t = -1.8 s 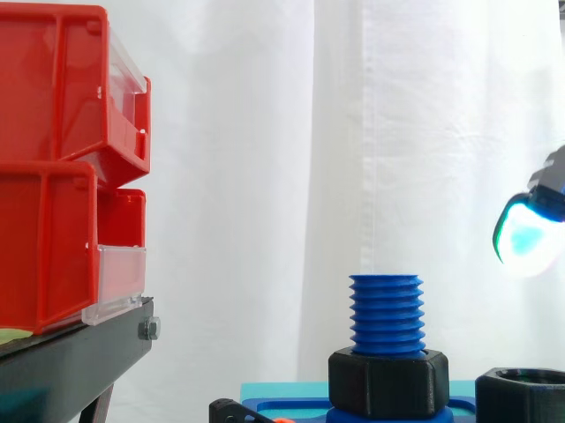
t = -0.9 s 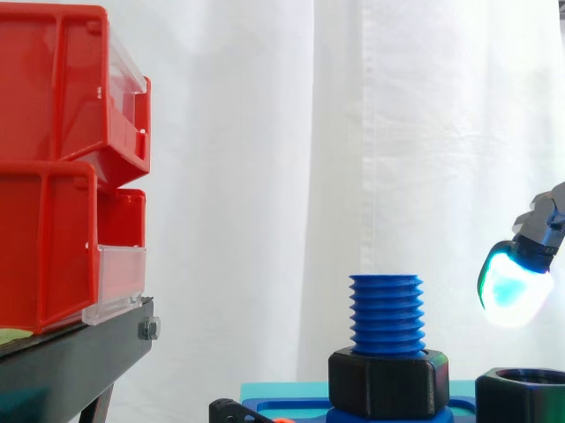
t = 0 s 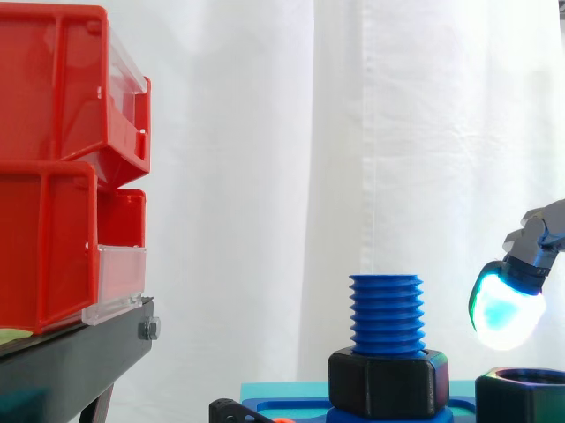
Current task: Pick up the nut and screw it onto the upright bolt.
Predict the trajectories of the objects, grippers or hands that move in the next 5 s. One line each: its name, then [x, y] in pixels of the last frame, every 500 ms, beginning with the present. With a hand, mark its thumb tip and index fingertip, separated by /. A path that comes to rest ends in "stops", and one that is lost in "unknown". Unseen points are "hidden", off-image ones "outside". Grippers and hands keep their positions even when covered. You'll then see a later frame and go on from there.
black hex nut: [534, 402] [534, 402] [534, 402] [534, 402] [534, 402] [532, 402] [528, 401] [525, 401] [527, 401] [533, 402] [531, 368]
robot hand with glowing fingertips: [563, 364]/[499, 343] [563, 372]/[501, 350] [563, 383]/[503, 359] [563, 393]/[506, 367] [563, 400]/[509, 373] [563, 403]/[507, 375] [563, 405]/[503, 376] [561, 406]/[500, 378] [560, 407]/[502, 380] [563, 411]/[517, 384] [563, 373]/[513, 349]

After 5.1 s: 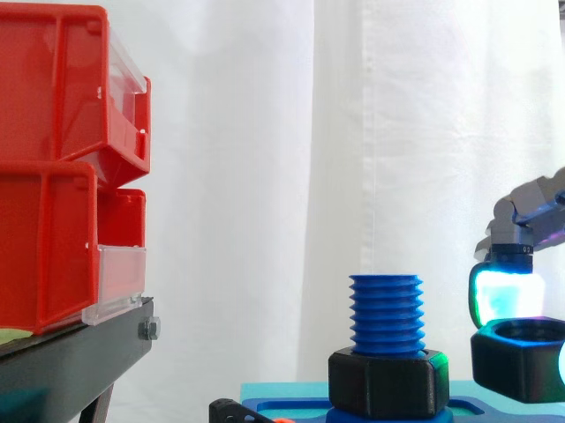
black hex nut: [530, 360] [518, 282] [433, 171] [375, 115] [386, 163] [397, 212] [399, 235] [394, 241] [389, 247] [390, 251] [393, 260]
robot hand with glowing fingertips: [563, 363]/[511, 340] [544, 267]/[497, 279] [464, 131]/[408, 192] [421, 61]/[338, 160] [431, 117]/[345, 198] [442, 173]/[352, 236] [443, 200]/[353, 255] [438, 209]/[351, 260] [432, 218]/[348, 266] stops

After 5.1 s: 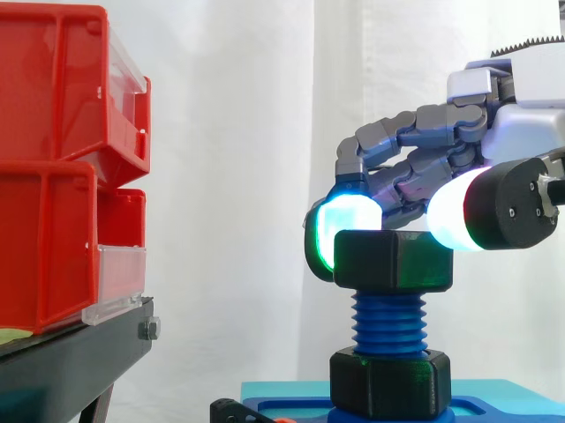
robot hand with glowing fingertips: [433, 219]/[348, 264] [434, 220]/[349, 266] [435, 221]/[349, 268] [431, 214]/[341, 266] [425, 206]/[329, 264] [419, 197]/[318, 262] [406, 85]/[285, 219] [410, 16]/[270, 194] [414, 54]/[273, 244] [420, 84]/[290, 272] [418, 109]/[305, 278]

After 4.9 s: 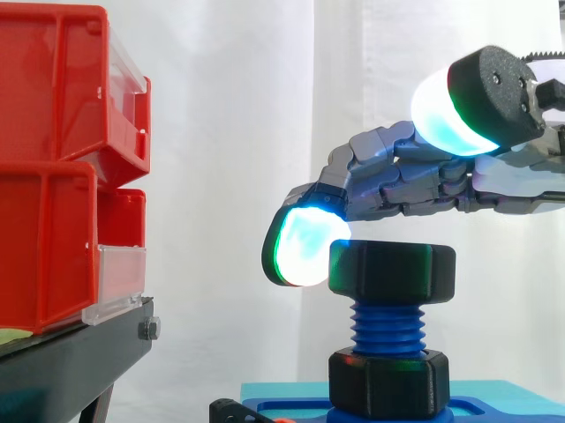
robot hand with glowing fingertips: [418, 106]/[303, 278] [415, 124]/[314, 281] [413, 137]/[323, 282] [414, 160]/[346, 292] [411, 154]/[339, 277] [405, 107]/[299, 240] [407, 65]/[280, 225] [415, 89]/[302, 248] [421, 115]/[330, 269] [417, 141]/[371, 276] [414, 133]/[351, 262]

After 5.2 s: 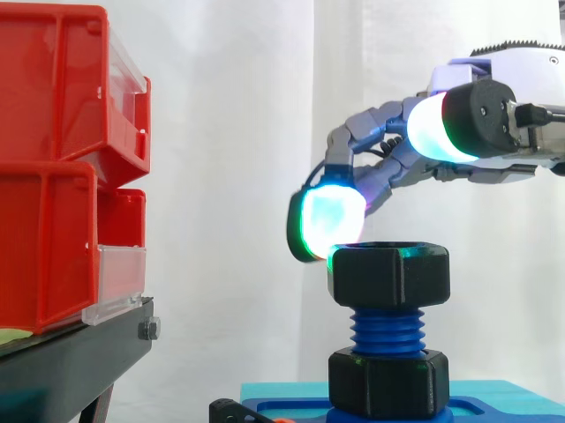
robot hand with glowing fingertips: [413, 124]/[328, 253] [412, 96]/[283, 220] [405, 110]/[272, 277] [408, 126]/[286, 299] [403, 151]/[308, 298] [403, 179]/[332, 300] [399, 176]/[319, 286] [396, 173]/[306, 272] [392, 162]/[293, 260] [385, 116]/[277, 263] [396, 112]/[301, 292]

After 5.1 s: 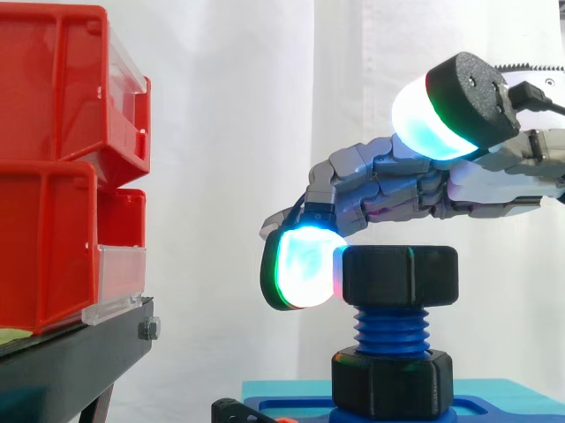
robot hand with glowing fingertips: [399, 114]/[308, 300] [398, 137]/[321, 302] [397, 154]/[365, 305] [394, 95]/[316, 253] [410, 83]/[293, 251] [408, 78]/[294, 257] [407, 76]/[301, 260] [406, 90]/[315, 265] [405, 111]/[342, 271] [407, 130]/[364, 271] [409, 115]/[322, 259]

